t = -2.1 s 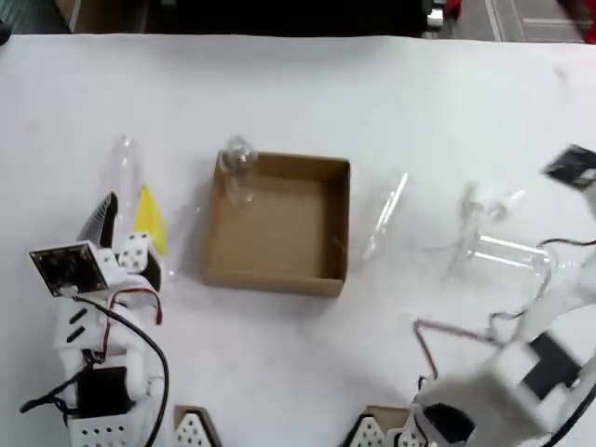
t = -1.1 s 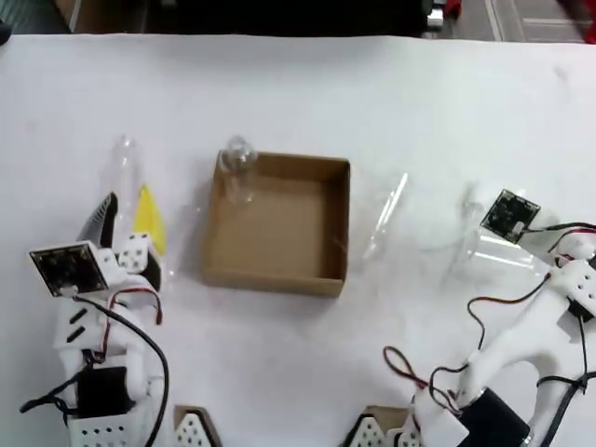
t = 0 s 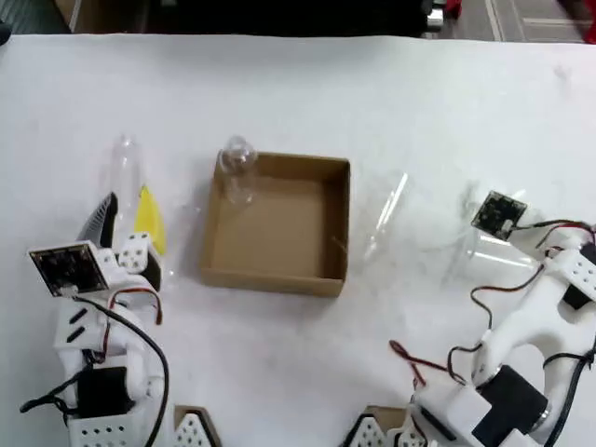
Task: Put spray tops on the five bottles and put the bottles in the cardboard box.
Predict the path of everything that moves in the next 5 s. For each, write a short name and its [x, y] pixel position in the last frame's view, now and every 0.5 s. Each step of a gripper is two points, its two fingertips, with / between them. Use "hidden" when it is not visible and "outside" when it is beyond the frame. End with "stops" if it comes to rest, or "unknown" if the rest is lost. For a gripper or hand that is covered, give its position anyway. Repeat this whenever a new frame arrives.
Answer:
clear plastic bottle: [381, 214] [381, 214] [381, 214] [362, 176] stops
clear plastic bottle: [508, 256] [507, 257] [468, 249] [396, 237] stops
white spray top: [498, 209] [498, 209] [503, 207] [510, 207] [510, 207] hidden hidden hidden hidden hidden hidden
white spray top: [473, 210] [473, 210] [461, 196] [454, 191] stops
right gripper: [545, 277]/[527, 255] [545, 277]/[527, 255] [505, 264]/[486, 246] [435, 243]/[413, 234] [450, 252]/[429, 236] [470, 242]/[457, 220] [487, 222]/[487, 201] [500, 205]/[516, 189] [506, 200]/[526, 187] [507, 202]/[524, 191] [508, 204]/[522, 195]

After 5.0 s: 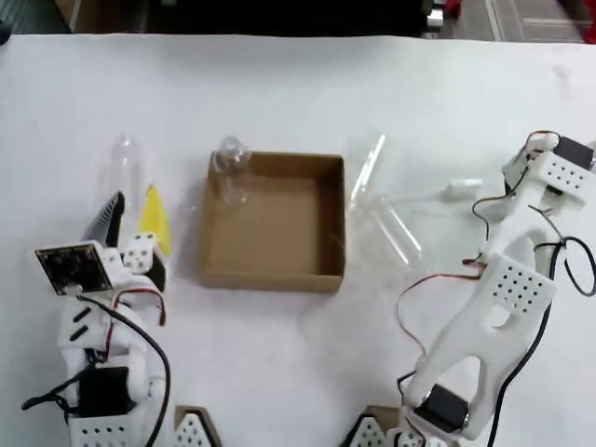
white spray top: hidden hidden [561, 169] [551, 95] [399, 100] [281, 127] [245, 165] [230, 198] [244, 183] [248, 120] [242, 72]
left gripper: [120, 192]/[152, 183] [120, 192]/[152, 183] [120, 192]/[152, 183] [148, 199]/[180, 196] [186, 215]/[248, 231] [204, 223]/[277, 253] [206, 232]/[278, 264] [207, 226]/[274, 259] [191, 211]/[260, 241] [170, 213]/[242, 238] [98, 207]/[166, 205]
right gripper: [508, 204]/[522, 195] [509, 205]/[521, 197] [557, 167]/[570, 165] [556, 72]/[575, 65] [391, 64]/[418, 61] [262, 97]/[289, 90] [227, 149]/[252, 139] [214, 199]/[239, 183] [230, 186]/[256, 170] [232, 119]/[260, 107] [226, 67]/[254, 57]

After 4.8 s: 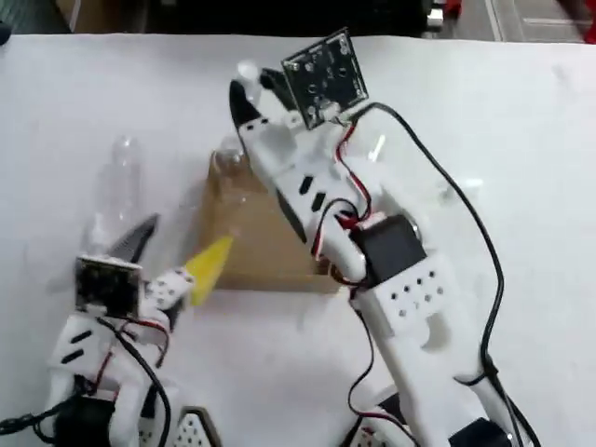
white spray top: [250, 83] [234, 64] [225, 67] [220, 83] [219, 101] [219, 116] [231, 138] hidden [232, 138] stops
left gripper: [157, 214]/[232, 237] [65, 200]/[125, 183] [60, 195]/[113, 174] [60, 194]/[113, 174] [62, 194]/[115, 173] [62, 194]/[117, 172] [63, 194]/[118, 172] [65, 195]/[119, 172] [69, 194]/[123, 173] [88, 192]/[140, 177] [90, 192]/[143, 177]
right gripper: [234, 79]/[262, 70] [219, 59]/[245, 50] [212, 65]/[235, 55] [207, 83]/[230, 73] [207, 102]/[228, 91] [203, 113]/[226, 100] [205, 111]/[239, 95] [234, 95]/[272, 81] [366, 62]/[409, 56] [453, 172]/[486, 168] [408, 153]/[440, 153]

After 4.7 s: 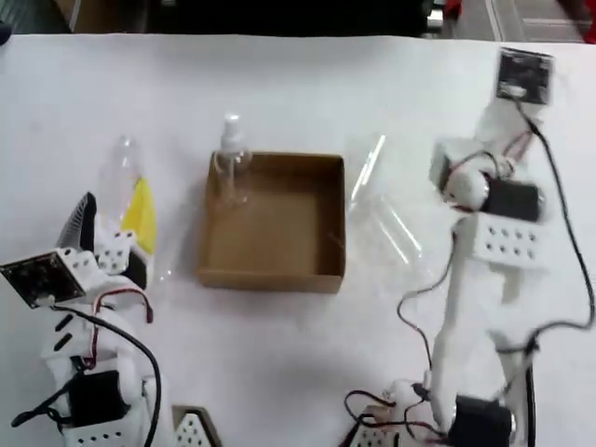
clear plastic bottle: [362, 176] [362, 176] [366, 175] [374, 174] [438, 150] [534, 230] [505, 284] [488, 298] stops
right gripper: [438, 161]/[469, 159] [388, 148]/[421, 148] [362, 145]/[393, 147] [370, 155]/[396, 159] [440, 116]/[466, 123] [548, 201]/[567, 218] [525, 264]/[539, 289] [508, 277]/[521, 302] [498, 270]/[518, 299] [519, 248]/[545, 264] [474, 284]/[464, 263]

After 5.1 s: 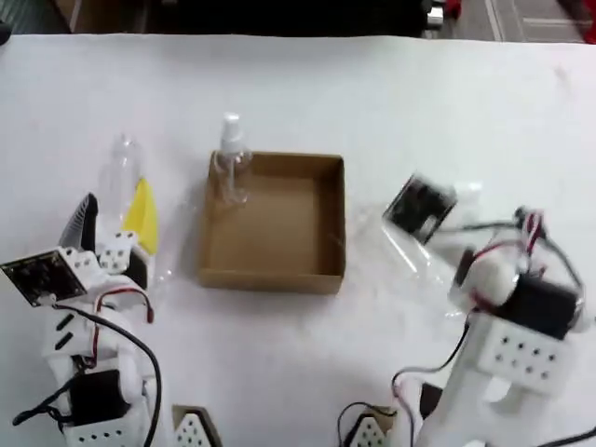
clear plastic bottle: [488, 298] [488, 298] [488, 298] [495, 295] [500, 289] hidden hidden hidden [457, 197] [399, 192] [329, 183]
left gripper: [91, 193]/[143, 177] [91, 193]/[143, 177] [91, 193]/[143, 177] [91, 193]/[143, 177] [91, 193]/[143, 177] [91, 193]/[143, 177] [91, 193]/[143, 177] [88, 199]/[143, 182] [85, 207]/[143, 188] [143, 242]/[210, 253] [250, 257]/[298, 292]
right gripper: [461, 294]/[442, 265] [467, 297]/[439, 280] [478, 301]/[444, 292] [484, 306]/[454, 296] [475, 303]/[454, 292] [472, 286]/[458, 272] [479, 262]/[470, 242] [464, 211]/[468, 199] [442, 154]/[462, 153] [384, 147]/[400, 142] [311, 139]/[327, 131]

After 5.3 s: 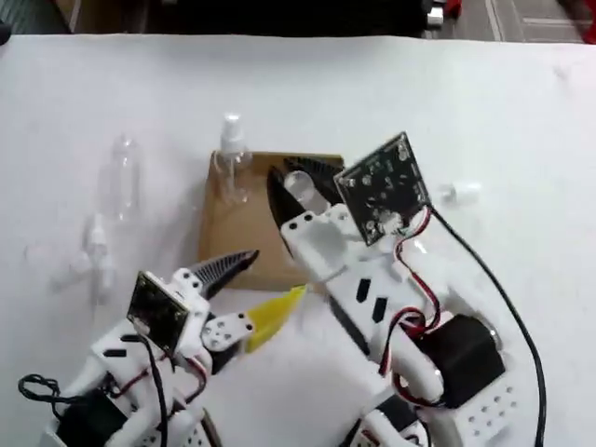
clear plastic bottle: [299, 193] [274, 209] [272, 212] [277, 219] [276, 217] [276, 215] [278, 219] [286, 240] [285, 234] [280, 214] [285, 237]
left gripper: [259, 250]/[306, 286] [237, 218]/[282, 240] [239, 228]/[282, 252] [120, 211]/[172, 216] [91, 209]/[139, 203] [61, 207]/[105, 191] [38, 206]/[79, 181] stops
right gripper: [272, 166]/[285, 157] [262, 194]/[273, 185] [289, 172]/[300, 166] [321, 173]/[333, 169] [315, 183]/[331, 176] [309, 192]/[329, 184] [305, 200]/[329, 191] [308, 203]/[333, 194] [304, 200]/[330, 191] [292, 205]/[317, 195] [289, 215]/[314, 204]

